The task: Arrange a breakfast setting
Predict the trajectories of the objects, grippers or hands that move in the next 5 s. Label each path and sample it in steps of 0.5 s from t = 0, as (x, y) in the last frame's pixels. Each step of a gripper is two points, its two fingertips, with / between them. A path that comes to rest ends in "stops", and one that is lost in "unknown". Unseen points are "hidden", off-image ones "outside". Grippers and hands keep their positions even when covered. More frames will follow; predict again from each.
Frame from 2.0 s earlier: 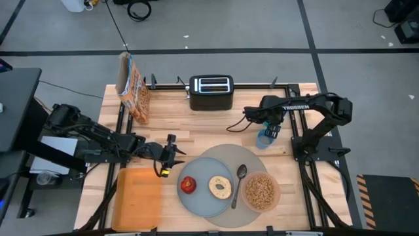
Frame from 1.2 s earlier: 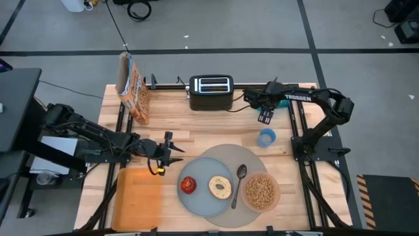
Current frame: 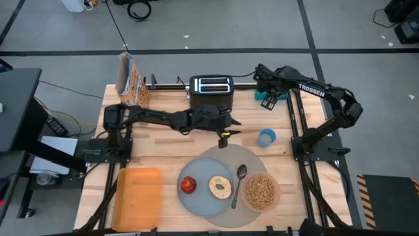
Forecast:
robot's left gripper: (240, 125)/(240, 132) (233, 134)/(234, 140) (219, 141)/(220, 147) (205, 140)/(206, 146) (196, 138)/(197, 144) (193, 137)/(194, 143) stops
robot's right gripper: (271, 98)/(275, 91) (260, 91)/(264, 82) (254, 90)/(258, 82) (257, 91)/(262, 83) (253, 93)/(259, 86) (257, 94)/(263, 87) (263, 95)/(269, 88) (266, 94)/(271, 86) (268, 93)/(274, 86) (270, 91)/(277, 85) (261, 93)/(266, 86)

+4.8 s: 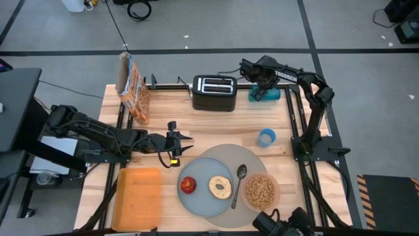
teal translucent cup: (264, 94) (263, 94) (263, 94) (263, 96) (263, 97) (259, 104) (253, 111) (246, 117) (246, 125) (245, 126) (240, 126)
robot's left gripper: (193, 139)/(193, 145) (189, 140)/(190, 146) (180, 135)/(180, 141) (178, 129)/(179, 135) (178, 129)/(179, 135) (180, 128)/(181, 134) (181, 131)/(182, 138) (184, 141)/(185, 147) (182, 142)/(183, 149) (182, 142)/(183, 149) (187, 146)/(188, 153)
robot's right gripper: (268, 92)/(274, 86) (260, 94)/(263, 86) (260, 97)/(263, 83) (264, 101)/(265, 88) (263, 103)/(263, 91) (261, 107)/(261, 95) (255, 115)/(255, 104) (248, 121)/(248, 110) (249, 132)/(249, 119) (248, 135)/(248, 122) (244, 136)/(243, 123)

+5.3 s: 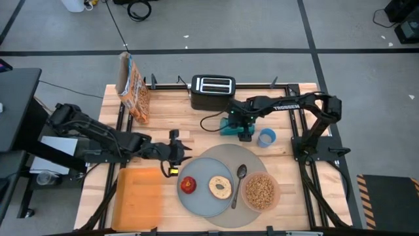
teal translucent cup: (236, 127) (227, 126) (221, 130) (223, 133) (224, 130) (225, 129) (224, 126) (218, 122) (211, 122) (202, 123) (198, 124)
robot's left gripper: (192, 150)/(192, 157) (195, 148)/(195, 155) (205, 136)/(205, 146) (215, 136)/(213, 143) (213, 140)/(212, 140) (213, 138)/(213, 139) (213, 135)/(213, 135) (212, 129)/(211, 129) (204, 126)/(203, 126) (192, 129)/(192, 129) (193, 129)/(192, 130)
robot's right gripper: (239, 136)/(239, 123) (229, 136)/(228, 123) (225, 142)/(222, 128) (226, 147)/(223, 132) (226, 148)/(223, 131) (232, 141)/(230, 124) (240, 133)/(239, 116) (246, 131)/(247, 114) (253, 130)/(254, 113) (249, 133)/(250, 116) (249, 134)/(249, 117)

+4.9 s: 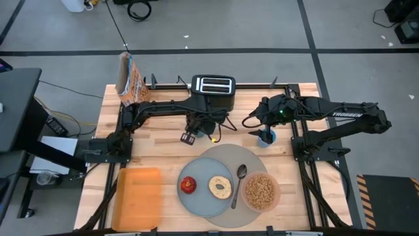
robot's left gripper: (192, 129)/(191, 130) (195, 126)/(192, 133) (200, 123)/(198, 131) (187, 127)/(186, 136) (168, 127)/(168, 135) (163, 129)/(163, 135) (159, 125)/(159, 130) stops
robot's right gripper: (249, 134)/(250, 116) (249, 133)/(249, 116) (251, 132)/(251, 115) (261, 127)/(261, 110) (264, 128)/(264, 112) (263, 128)/(263, 115) (263, 119)/(266, 110) stops

